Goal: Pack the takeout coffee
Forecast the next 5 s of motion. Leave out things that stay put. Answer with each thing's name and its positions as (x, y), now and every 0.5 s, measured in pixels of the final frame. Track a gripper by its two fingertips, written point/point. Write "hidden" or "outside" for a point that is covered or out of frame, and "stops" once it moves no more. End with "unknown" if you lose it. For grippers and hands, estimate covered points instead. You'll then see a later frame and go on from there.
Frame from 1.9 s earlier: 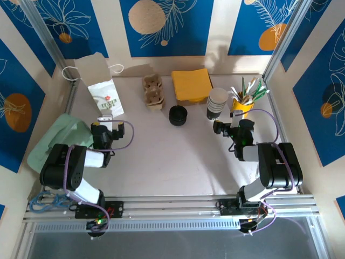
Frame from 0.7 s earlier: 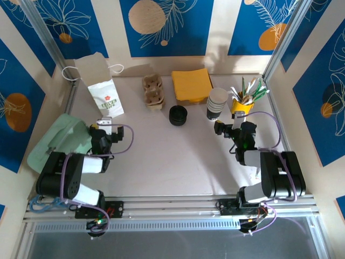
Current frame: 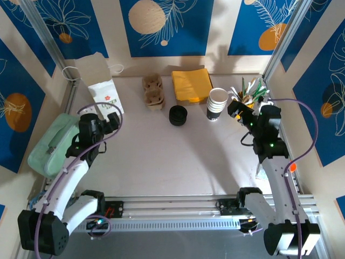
green paper cup: (217, 100) (217, 100) (217, 100) (217, 100) (216, 100) (217, 94) (218, 87) (204, 96) (185, 139) (173, 147) (172, 148)
robot's left gripper: (93, 122)/(112, 115) (108, 123)/(126, 118) (114, 125)/(131, 122) stops
robot's right gripper: (234, 104)/(250, 113) (228, 99)/(241, 107) (224, 97)/(233, 101) (224, 99)/(229, 101) (227, 99)/(227, 100) (228, 95)/(228, 95) (232, 86)/(232, 86) (218, 96)/(218, 96) (196, 133)/(196, 133) (184, 141)/(184, 141) (182, 142)/(182, 142)

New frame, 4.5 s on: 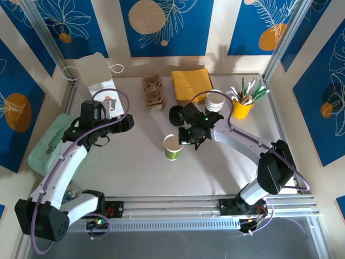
robot's left gripper: (116, 123)/(132, 120) (116, 123)/(132, 120) (116, 123)/(132, 120) (116, 123)/(132, 120) (134, 119)/(150, 119) (155, 114)/(170, 114) (164, 113)/(174, 113) (167, 115)/(174, 115) (169, 112)/(175, 113) stops
robot's right gripper: (184, 141)/(184, 141) (182, 142)/(182, 142) (181, 143)/(181, 143) (179, 145)/(183, 144) (181, 135)/(189, 135) (204, 137)/(214, 140) (211, 141)/(220, 144) (208, 144)/(217, 147) (205, 144)/(213, 145) stops

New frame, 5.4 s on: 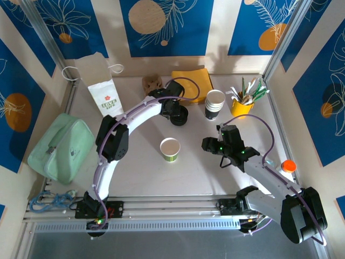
black cup lid: (179, 114) (179, 114) (179, 113) (179, 110) (170, 108) (152, 125) (151, 129) (150, 131) (149, 131) (149, 132) (149, 134)
robot's left gripper: (170, 111)/(174, 112) (170, 112)/(173, 113) (171, 113)/(172, 113) (171, 109)/(172, 109) (160, 108)/(160, 108) (143, 124)/(144, 124) (141, 130)/(142, 130) (141, 130)/(142, 130) (142, 130)/(143, 130) (141, 130)/(142, 130) (138, 128)/(144, 128)
robot's right gripper: (205, 143)/(214, 144) (205, 143)/(214, 144) (205, 143)/(214, 144) (203, 141)/(213, 143) (191, 122)/(201, 116) (173, 126)/(176, 113) (161, 133)/(159, 121) (161, 135)/(159, 125) (159, 133)/(157, 126) (159, 134)/(157, 130) (158, 131)/(157, 131)

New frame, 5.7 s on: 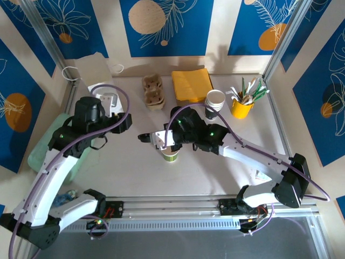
black cup lid: (149, 138) (151, 122) (170, 131) (176, 141) (174, 142) (173, 144) (171, 144) stops
robot's left gripper: (118, 116)/(129, 117) (110, 116)/(122, 116) (114, 120)/(126, 120) (118, 121)/(129, 120) (120, 122)/(131, 121) (120, 122)/(131, 121) (121, 123)/(132, 122) (122, 123)/(133, 122) (123, 123)/(134, 122) (128, 124)/(141, 124) (145, 131)/(157, 132)
robot's right gripper: (158, 137)/(158, 137) (160, 123)/(160, 123) (178, 130)/(178, 130) (184, 140)/(184, 140) (183, 143)/(183, 143) (181, 142)/(181, 142) (180, 142)/(181, 143) (180, 145)/(181, 146) (179, 146)/(181, 148) (181, 143)/(185, 146) (180, 143)/(186, 146)

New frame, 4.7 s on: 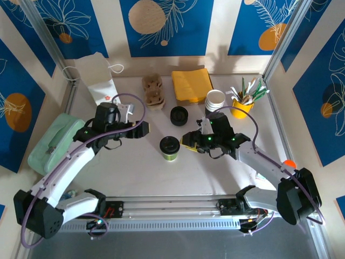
robot's left gripper: (135, 127)/(148, 127) (150, 135)/(162, 135) (155, 141)/(164, 140) (158, 141)/(166, 141) (158, 141)/(165, 141) (157, 142)/(165, 141) (158, 143)/(165, 142) (158, 142)/(165, 142) (158, 143)/(166, 143) (155, 135)/(164, 136) (133, 128)/(145, 128)
robot's right gripper: (181, 142)/(187, 146) (178, 143)/(185, 146) (176, 143)/(182, 146) (175, 144)/(182, 147) (175, 144)/(182, 147) (176, 144)/(183, 146) (176, 144)/(183, 147) (176, 144)/(182, 147) (175, 140)/(183, 142) (176, 134)/(187, 136) (169, 139)/(187, 138)

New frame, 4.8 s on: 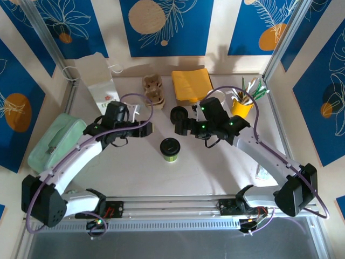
green paper cup: (170, 149) (170, 149) (170, 149) (170, 149) (170, 149) (171, 149) (173, 147) (188, 140) (212, 132) (232, 127) (239, 127)
black cup lid: (170, 147) (170, 147) (170, 147) (170, 147) (170, 147) (170, 146) (173, 144) (189, 137) (213, 129) (233, 124) (240, 123)
robot's left gripper: (141, 127)/(152, 127) (126, 126)/(140, 126) stops
robot's right gripper: (177, 130)/(191, 133) (164, 146)/(183, 141) (163, 147)/(181, 141) (164, 148)/(180, 143) (164, 148)/(180, 142) (164, 149)/(179, 143) (165, 149)/(179, 143) (182, 139)/(196, 135) (207, 129)/(222, 129) (227, 121)/(241, 124) (235, 121)/(249, 125)

